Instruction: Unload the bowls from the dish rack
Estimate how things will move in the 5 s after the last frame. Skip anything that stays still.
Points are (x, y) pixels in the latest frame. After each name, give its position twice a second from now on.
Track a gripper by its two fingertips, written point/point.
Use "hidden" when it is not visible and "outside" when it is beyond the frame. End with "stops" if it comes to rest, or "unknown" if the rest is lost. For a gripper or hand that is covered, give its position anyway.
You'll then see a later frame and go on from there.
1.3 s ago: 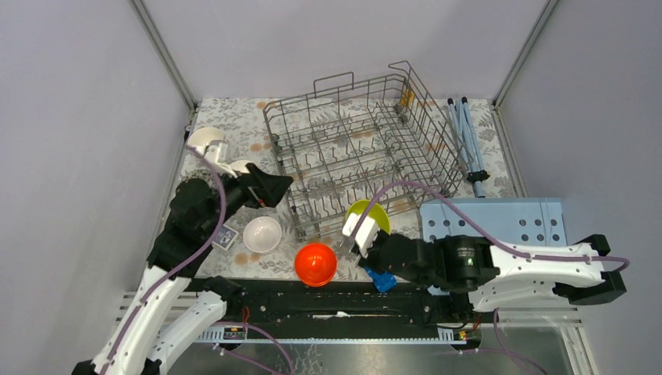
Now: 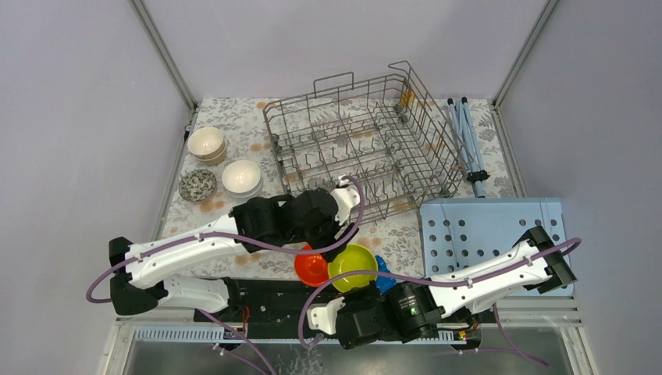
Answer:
yellow-green bowl: (353, 268) (352, 270) (346, 264) (331, 245) (287, 197) (256, 198) (228, 195) (211, 207) (185, 213) (185, 221) (184, 230)
robot's left gripper: (327, 226)/(344, 248) (331, 242)/(341, 256) (340, 254)/(340, 254) (322, 230)/(322, 230) (267, 193)/(267, 193) (240, 203)/(240, 203) (214, 209)/(214, 209) (204, 226)/(204, 225) (181, 233)/(181, 233) (187, 246)/(187, 246) (189, 248)/(189, 248)
robot's right gripper: (353, 290)/(353, 290) (352, 291)/(352, 291) (348, 294)/(348, 289) (330, 318)/(336, 277) (311, 292)/(330, 254) (322, 241)/(350, 216) (331, 248)/(358, 226) (337, 251)/(363, 231) (336, 252)/(362, 233) (339, 258)/(365, 238) (338, 261)/(363, 241)

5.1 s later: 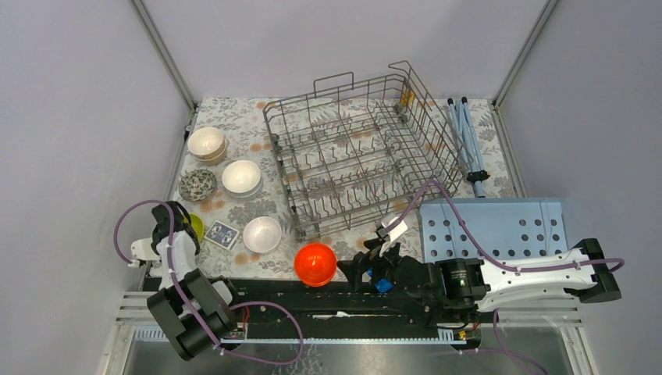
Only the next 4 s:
robot's left gripper: (191, 249)/(190, 247) (196, 253)/(193, 239) (194, 250)/(192, 228) (193, 250)/(192, 230) (188, 238)/(193, 207) (180, 176)/(198, 149) (228, 136)/(253, 126) (271, 137)/(304, 136) (270, 166)/(302, 164)
robot's right gripper: (338, 261)/(363, 242) (341, 259)/(366, 241) (341, 260)/(366, 242) (341, 263)/(366, 244) (341, 265)/(365, 244) (342, 248)/(368, 224) (327, 196)/(362, 178) (393, 147)/(426, 152) (399, 169)/(431, 175)

